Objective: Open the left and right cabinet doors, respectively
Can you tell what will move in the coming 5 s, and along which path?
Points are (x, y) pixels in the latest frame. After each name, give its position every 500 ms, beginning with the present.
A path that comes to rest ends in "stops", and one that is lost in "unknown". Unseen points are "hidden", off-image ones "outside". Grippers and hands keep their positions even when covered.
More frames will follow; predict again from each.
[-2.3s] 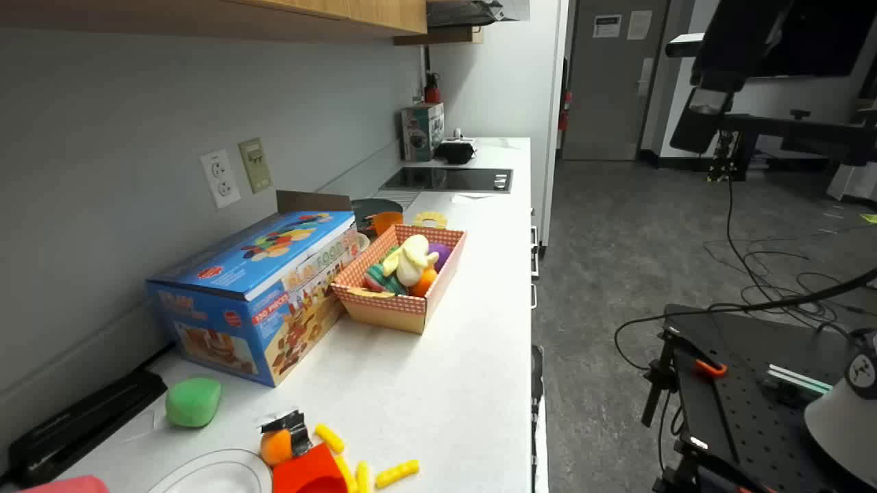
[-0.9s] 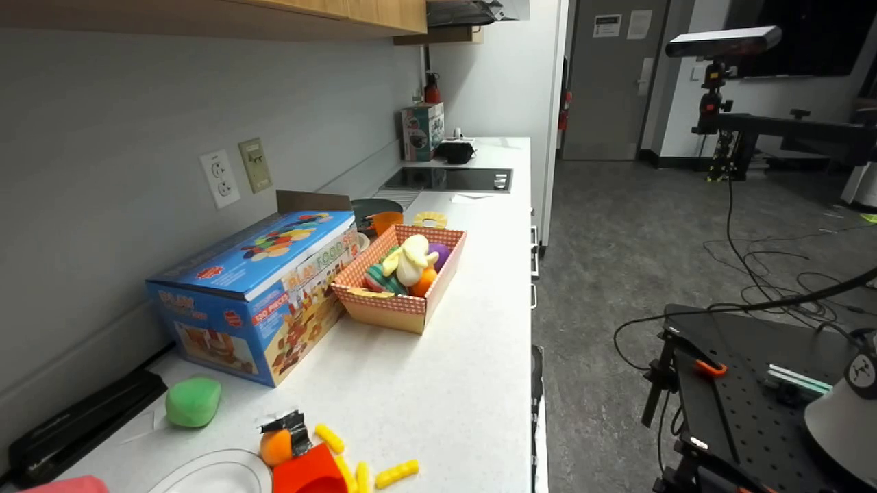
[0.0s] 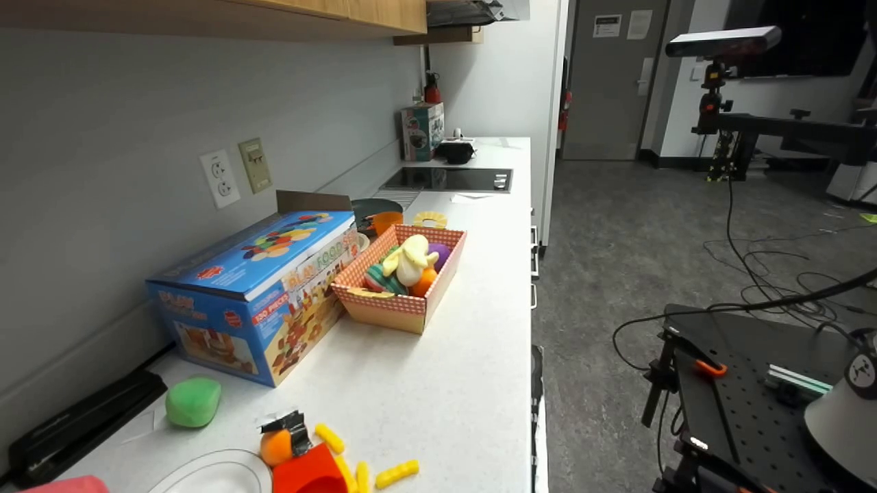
wooden cabinet door: (388, 12) (388, 12) (388, 12) (388, 12) (388, 12) (388, 12) (392, 12) (399, 12) (408, 12) stops

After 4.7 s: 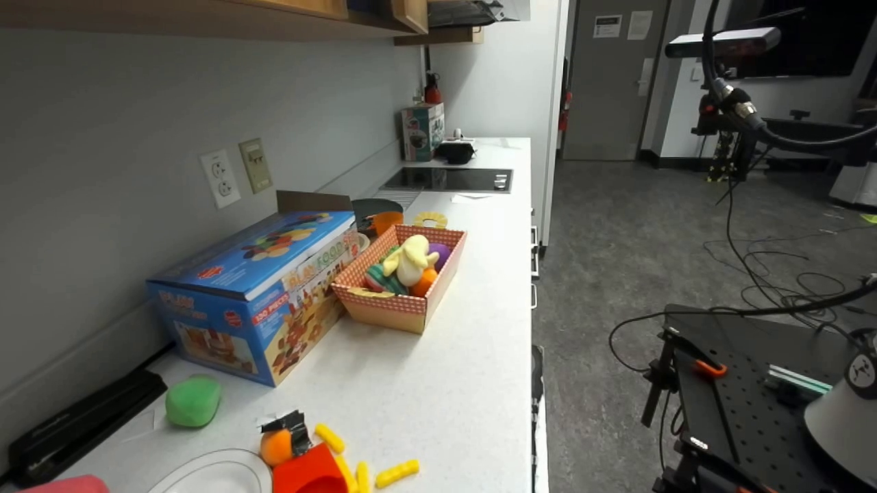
wooden cabinet door: (410, 12) (417, 12) (431, 12) (444, 12) (460, 12) (476, 12) (482, 12) (483, 12) (473, 12) (454, 12) (431, 12)

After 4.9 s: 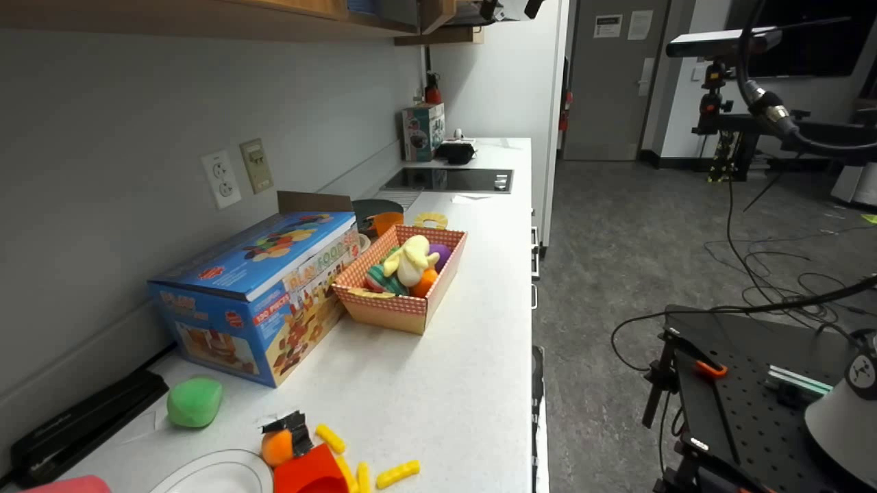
wooden cabinet door: (437, 12) (392, 12) stops

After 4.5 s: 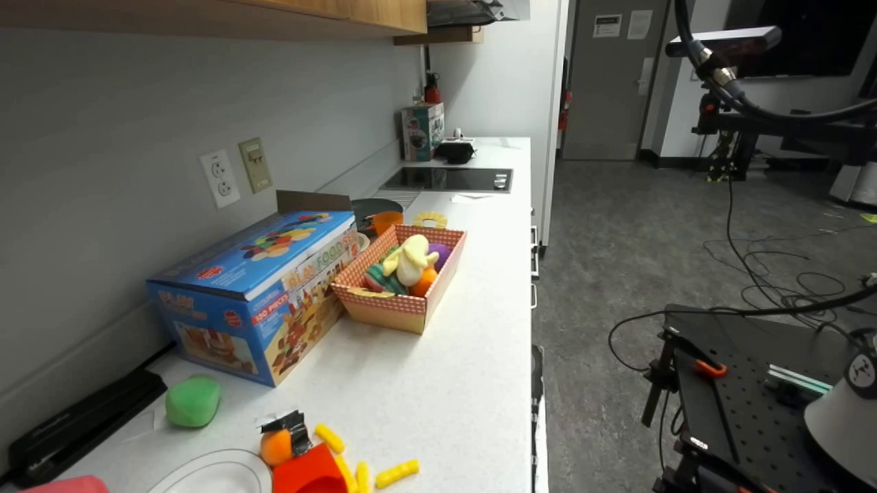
wooden cabinet door: (388, 12) (389, 12) (392, 12) (406, 12) (427, 12) (443, 12) (456, 12) (459, 12) (459, 12) (456, 12) (414, 12)

